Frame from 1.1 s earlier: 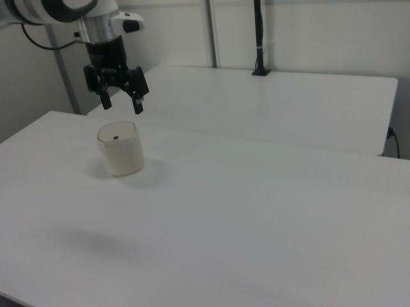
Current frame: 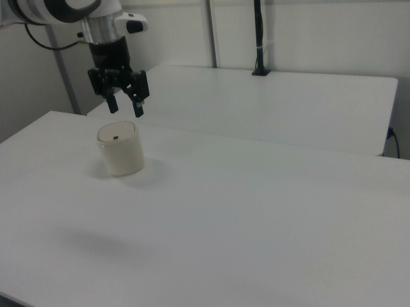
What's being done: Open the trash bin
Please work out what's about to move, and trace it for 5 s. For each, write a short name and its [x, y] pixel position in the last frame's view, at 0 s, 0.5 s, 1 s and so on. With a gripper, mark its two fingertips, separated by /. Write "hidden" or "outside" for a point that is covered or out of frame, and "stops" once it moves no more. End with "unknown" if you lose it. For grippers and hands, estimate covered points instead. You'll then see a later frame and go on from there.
cream trash bin lid: [117, 131] [117, 131] [117, 131] [117, 131] [117, 131] [117, 131] [116, 131] [116, 131] [116, 128] [113, 118] [112, 111]
gripper: [140, 115]/[117, 112] [131, 117]/[128, 116] [128, 118]/[128, 118] [124, 116]/[123, 116] [111, 116]/[111, 116] [115, 120]/[115, 120] [114, 129]/[113, 129] [114, 136]/[114, 137] [112, 126]/[112, 126] [123, 109]/[123, 110] [136, 116]/[136, 116]

